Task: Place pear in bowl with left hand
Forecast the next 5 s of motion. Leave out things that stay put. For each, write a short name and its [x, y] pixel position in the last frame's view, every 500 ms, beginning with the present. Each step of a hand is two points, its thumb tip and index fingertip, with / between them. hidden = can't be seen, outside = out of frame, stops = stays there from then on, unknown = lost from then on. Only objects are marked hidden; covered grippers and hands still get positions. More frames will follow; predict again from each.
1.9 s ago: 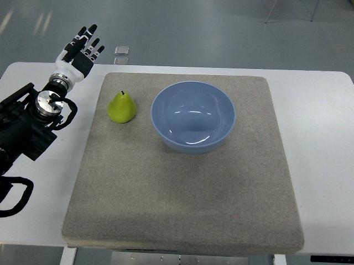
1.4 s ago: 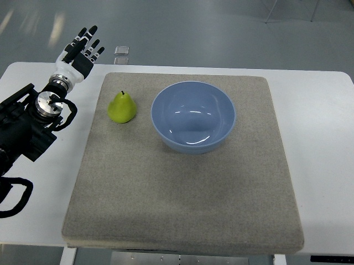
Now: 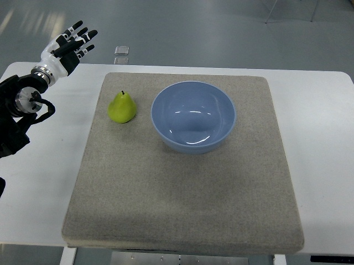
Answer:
green pear: [122, 109] [122, 109] [122, 109] [122, 109] [122, 109] [122, 109] [122, 109] [122, 109] [122, 109] [122, 107] [125, 100]
black and white robot hand: [96, 32]/[81, 22] [108, 54]/[100, 25] [105, 81]/[110, 44] [96, 99]/[111, 60] [104, 113]/[125, 78] [114, 119]/[137, 86] [115, 120]/[141, 89] [120, 123]/[147, 93] [120, 124]/[145, 95] [121, 123]/[141, 100] [123, 116]/[140, 96]

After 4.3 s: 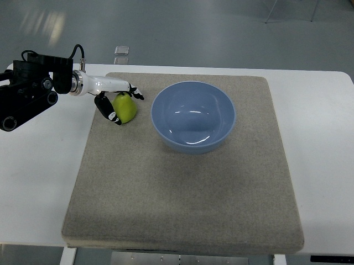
green pear: [122, 108] [123, 106] [127, 92] [145, 72] [178, 81] [189, 99] [193, 117] [193, 128] stops
black and white robot hand: [121, 124]/[143, 99] [121, 122]/[138, 102] [126, 108]/[143, 88] [144, 90]/[163, 67] [175, 100]/[197, 77] [185, 117]/[208, 95] [189, 131]/[214, 107] [186, 124]/[219, 88] [180, 87]/[205, 43] [156, 47]/[152, 2] [131, 51]/[113, 27]

